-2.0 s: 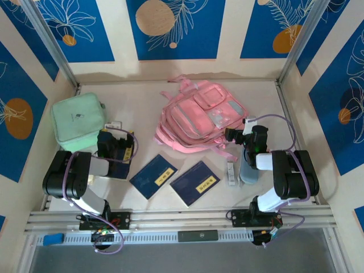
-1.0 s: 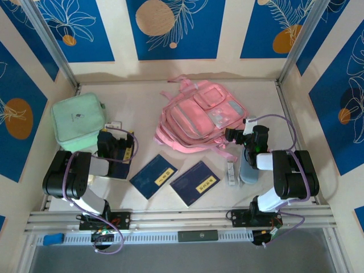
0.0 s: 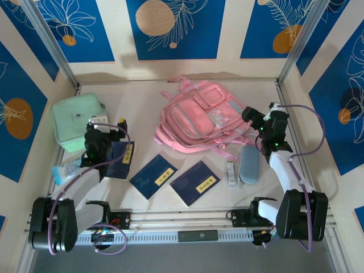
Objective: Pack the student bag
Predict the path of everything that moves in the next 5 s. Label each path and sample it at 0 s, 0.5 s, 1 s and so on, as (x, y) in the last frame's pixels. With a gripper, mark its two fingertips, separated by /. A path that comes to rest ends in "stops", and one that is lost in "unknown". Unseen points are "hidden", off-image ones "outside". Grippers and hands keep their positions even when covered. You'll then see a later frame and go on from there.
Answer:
pink backpack: (201, 117) (201, 117) (202, 117) (201, 115) (198, 112) (194, 112) stops
robot's left gripper: (100, 120)/(121, 119) (113, 125)/(129, 117) (161, 150)/(175, 143) (176, 149)/(189, 141) (161, 132)/(175, 124) (164, 139)/(179, 133) (183, 151)/(198, 150) (196, 146)/(207, 147) (199, 140)/(204, 141) (200, 140)/(200, 140) (189, 139)/(190, 140)
robot's right gripper: (249, 110)/(266, 119) (242, 127)/(254, 141) (225, 135)/(235, 148) (225, 132)/(231, 141) (214, 134)/(215, 135) (211, 133)/(217, 139) (212, 134)/(213, 136) (211, 132)/(211, 132) (211, 131)/(211, 132) (211, 130)/(212, 130) (218, 124)/(218, 124)

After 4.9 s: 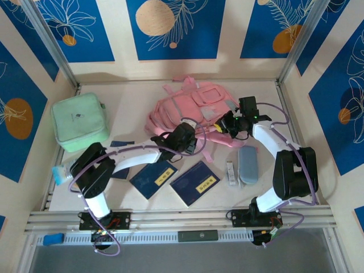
pink backpack: (194, 114) (194, 114) (193, 113) (195, 111) (193, 113) (193, 113) (187, 113) (185, 114) (187, 115) (179, 114) (178, 114)
robot's left gripper: (191, 139)/(191, 140) (191, 141)/(192, 141) (195, 142)/(196, 143) (192, 141)/(192, 141) (184, 143)/(184, 143) (188, 145)/(188, 145) (181, 141)/(182, 141) (174, 141)/(174, 141) (181, 143)/(182, 143) (179, 141)/(180, 142) (159, 138)/(160, 138)
robot's right gripper: (217, 126)/(217, 126) (216, 115)/(222, 124) (202, 127)/(207, 138) (209, 123)/(209, 124) (213, 114)/(221, 125) (193, 130)/(201, 141) (207, 127)/(207, 128) (208, 117)/(219, 129) (192, 136)/(198, 145) (201, 135)/(202, 135) (211, 131)/(211, 132)

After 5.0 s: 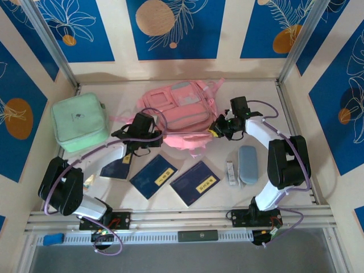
navy book with yellow label: (195, 183) (195, 183) (195, 183) (195, 183) (195, 183) (195, 182) (194, 180) (195, 177) stops
robot's left gripper: (159, 138)/(160, 138) (159, 134)/(160, 134) (154, 131)/(155, 131) (146, 128)/(152, 127) (156, 147)/(164, 146) (169, 169)/(179, 170) (176, 171)/(186, 172) (178, 172)/(188, 174) (176, 172)/(187, 172) (177, 182)/(187, 181) (178, 182)/(187, 181)
robot's right gripper: (211, 131)/(211, 132) (214, 130)/(215, 131) (216, 128)/(216, 128) (207, 119)/(215, 124) (205, 146)/(219, 151) (210, 187)/(224, 193) (204, 181)/(215, 187) (203, 158)/(213, 165) (209, 161)/(221, 168) (204, 179)/(215, 185) (201, 180)/(212, 185)

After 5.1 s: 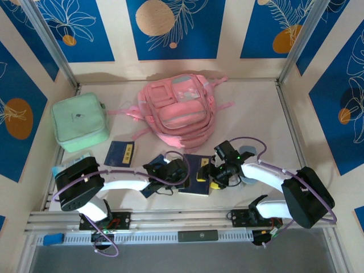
navy book with yellow label: (196, 175) (195, 174) (194, 174) (193, 173) (193, 162) (192, 150) (184, 140) (181, 135) (184, 131) (186, 128) (198, 126)
robot's left gripper: (178, 182)/(187, 181) (178, 182)/(186, 181) (178, 182)/(186, 181) (178, 182)/(186, 181) (177, 171)/(189, 171) (167, 150)/(179, 148) (176, 144)/(185, 140) (176, 140)/(178, 139) (178, 140)/(179, 139) (183, 134)/(184, 133) (181, 136)/(185, 134)
robot's right gripper: (200, 180)/(210, 185) (199, 178)/(209, 182) (202, 179)/(207, 181) (204, 178)/(205, 178) (209, 173)/(209, 173) (203, 153)/(203, 153) (195, 143)/(195, 143) (195, 145)/(195, 145) (196, 141)/(205, 146) (189, 139)/(193, 146) (195, 142)/(195, 143)

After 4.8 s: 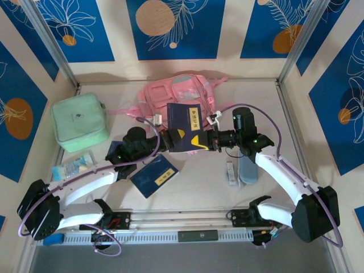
pink backpack: (177, 111) (177, 111) (177, 111) (177, 111) (177, 111) (180, 113) (183, 119) stops
navy book with yellow label: (185, 127) (216, 123) (225, 123) (231, 123) (232, 124) (230, 130) (220, 135) (200, 132) (188, 121) (188, 122) (187, 119)
robot's left gripper: (183, 134)/(183, 133) (174, 124)/(185, 126) (179, 122)/(189, 131) (183, 119)/(191, 128) (188, 121)/(188, 122) (188, 111)/(189, 111) (187, 104)/(188, 104) stops
robot's right gripper: (192, 142)/(192, 143) (217, 135)/(218, 136) (232, 133)/(233, 134) (232, 133)/(232, 135) (232, 134)/(232, 135) (233, 142)/(234, 143) (222, 146)/(222, 147) (201, 141)/(202, 142) (191, 129)/(194, 130) (200, 135)/(206, 137) (199, 137)/(200, 137)

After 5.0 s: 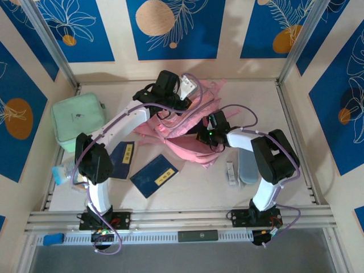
robot's left gripper: (189, 102)/(190, 102) (189, 101)/(190, 102) (187, 113)/(192, 116) (156, 147)/(167, 150) (140, 165)/(153, 167) (138, 168)/(153, 169) (139, 175)/(154, 173) (135, 180)/(148, 175) (141, 184)/(151, 180) stops
robot's right gripper: (199, 137)/(199, 137) (203, 125)/(203, 125) (211, 135)/(214, 136) (193, 169)/(199, 170) (176, 183)/(184, 184) (169, 179)/(177, 180) (165, 166)/(173, 167) (167, 160)/(176, 161) (166, 181)/(177, 182) (162, 180)/(173, 180) (162, 179)/(173, 179)

